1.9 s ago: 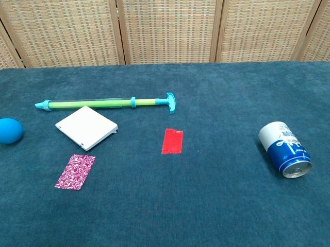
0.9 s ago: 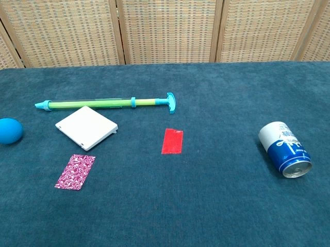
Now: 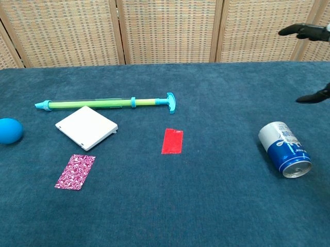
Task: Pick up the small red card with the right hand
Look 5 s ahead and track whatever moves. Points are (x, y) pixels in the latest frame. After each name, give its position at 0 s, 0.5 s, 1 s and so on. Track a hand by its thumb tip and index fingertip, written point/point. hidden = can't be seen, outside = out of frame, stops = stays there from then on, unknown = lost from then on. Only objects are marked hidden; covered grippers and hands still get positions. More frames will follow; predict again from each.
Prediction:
right robot hand: (297, 100)/(279, 33) (235, 114)/(224, 51) (200, 129)/(187, 67) (180, 140)/(168, 81) (174, 146)/(163, 92) (170, 157)/(160, 104) (166, 157)/(157, 107) (166, 156)/(158, 106) (169, 150)/(161, 103) (172, 141)/(164, 94) (174, 137)/(163, 96)

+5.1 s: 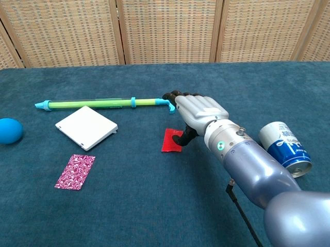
right robot hand: (174, 137)/(163, 97) (174, 155)/(162, 107) (174, 154)/(165, 109) (173, 152)/(168, 126) (172, 151)/(172, 140) (173, 151)/(173, 144) (173, 150)/(174, 145) (174, 149)/(174, 145) (173, 147)/(172, 143) (169, 141)/(168, 138) (167, 134)/(167, 130)

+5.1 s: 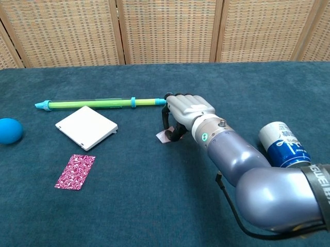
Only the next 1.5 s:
small red card: (169, 134) (174, 119) (182, 93) (203, 77)
right robot hand: (167, 132)/(167, 129) (176, 110)/(176, 106) (183, 85)/(183, 81) (212, 63)/(213, 60)

